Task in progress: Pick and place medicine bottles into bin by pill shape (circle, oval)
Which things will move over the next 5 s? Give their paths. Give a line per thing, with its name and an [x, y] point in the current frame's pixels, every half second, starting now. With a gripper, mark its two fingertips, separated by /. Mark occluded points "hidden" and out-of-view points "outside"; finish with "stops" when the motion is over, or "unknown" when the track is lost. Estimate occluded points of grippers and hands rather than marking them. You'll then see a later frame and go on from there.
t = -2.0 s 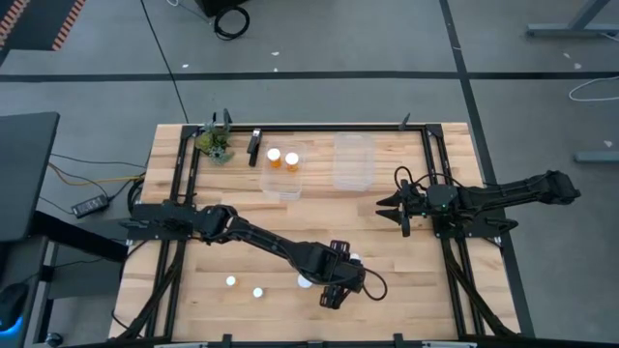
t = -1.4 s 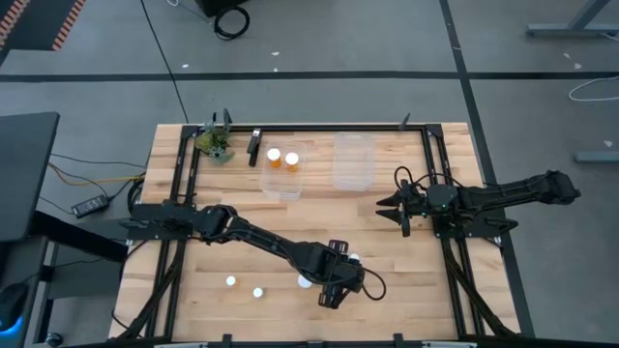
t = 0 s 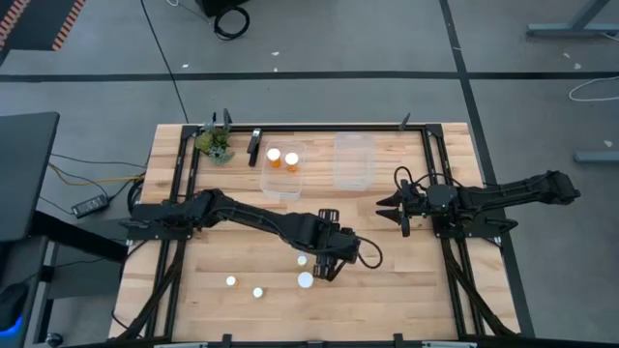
robot's left gripper: [336, 236]/[335, 251] [330, 200]/[330, 216] [315, 180]/[316, 195] [298, 162]/[301, 176] [294, 145]/[299, 159] [295, 151]/[300, 165] [307, 151]/[312, 165] [292, 158]/[297, 171] [279, 166]/[285, 178] [274, 169]/[283, 179] [273, 172]/[283, 180]

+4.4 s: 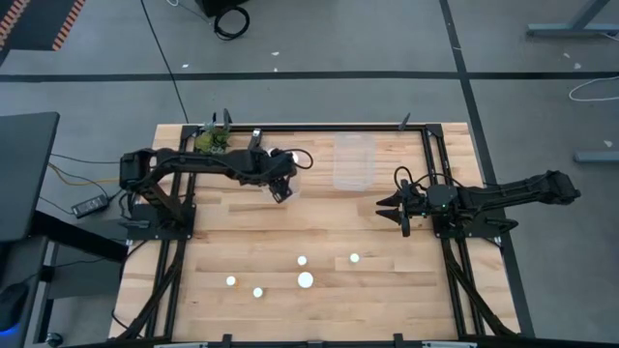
robot's left gripper: [275, 169]/[283, 180] [273, 171]/[283, 179] [273, 176]/[283, 184] [272, 175]/[283, 185] [284, 165]/[295, 177] [298, 177]/[306, 192] [306, 206]/[311, 221] [310, 234]/[314, 248] [308, 258]/[313, 270] [273, 280]/[279, 291] [232, 281]/[241, 295]

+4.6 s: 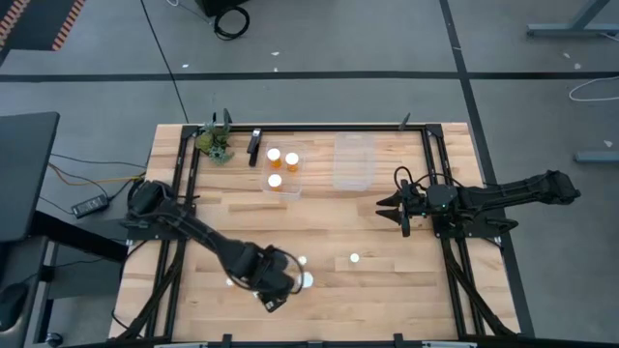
robot's left gripper: [263, 280]/[270, 291] [227, 284]/[236, 297] [211, 296]/[221, 307] [211, 292]/[221, 302] [217, 290]/[227, 300] [223, 284]/[233, 293] [227, 282]/[236, 290] [233, 280]/[240, 287] [239, 276]/[244, 281] [261, 261]/[265, 267] [281, 242]/[284, 247]

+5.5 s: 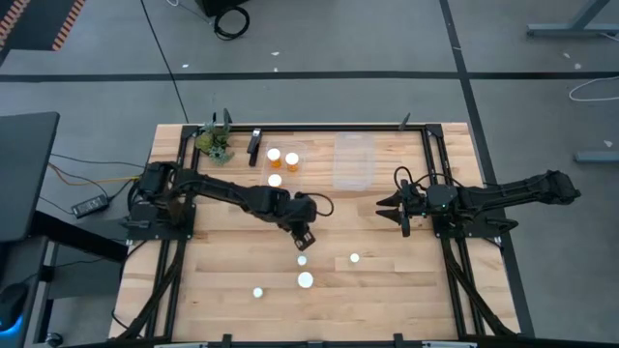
small orange pill bottle with white cap: hidden hidden hidden hidden [364, 171] [367, 148] [368, 136] [367, 142] hidden hidden hidden
robot's left gripper: [304, 227]/[307, 232] [331, 224]/[334, 230] [338, 213]/[340, 219] [340, 205]/[341, 212] [357, 186]/[358, 193] [367, 141]/[369, 147] [371, 134]/[373, 140] [364, 145]/[366, 150] [352, 160]/[355, 165] [352, 166]/[355, 172] [346, 169]/[348, 174]

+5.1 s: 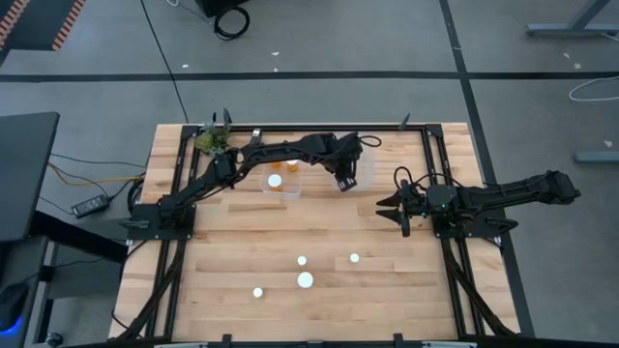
robot's left gripper: [345, 169]/[348, 174] [344, 171]/[346, 177] [342, 171]/[343, 179] [343, 170]/[345, 179] [348, 161]/[349, 174] [333, 195]/[332, 207] [303, 239]/[302, 250] [296, 271]/[294, 280] [287, 288]/[285, 297] [278, 284]/[277, 292] [279, 281]/[279, 288]

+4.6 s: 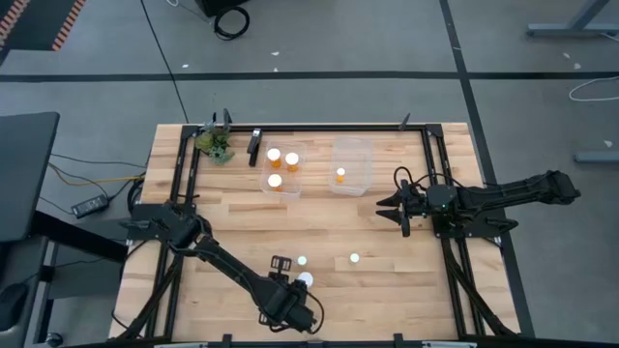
robot's left gripper: [278, 283]/[276, 289] [279, 282]/[279, 290] [271, 283]/[274, 303] [264, 286]/[266, 304] [257, 286]/[259, 301] [259, 290]/[260, 300] [268, 283]/[269, 291] [279, 260]/[279, 268] [292, 237]/[292, 244] [322, 232]/[321, 239] [359, 212]/[359, 220]

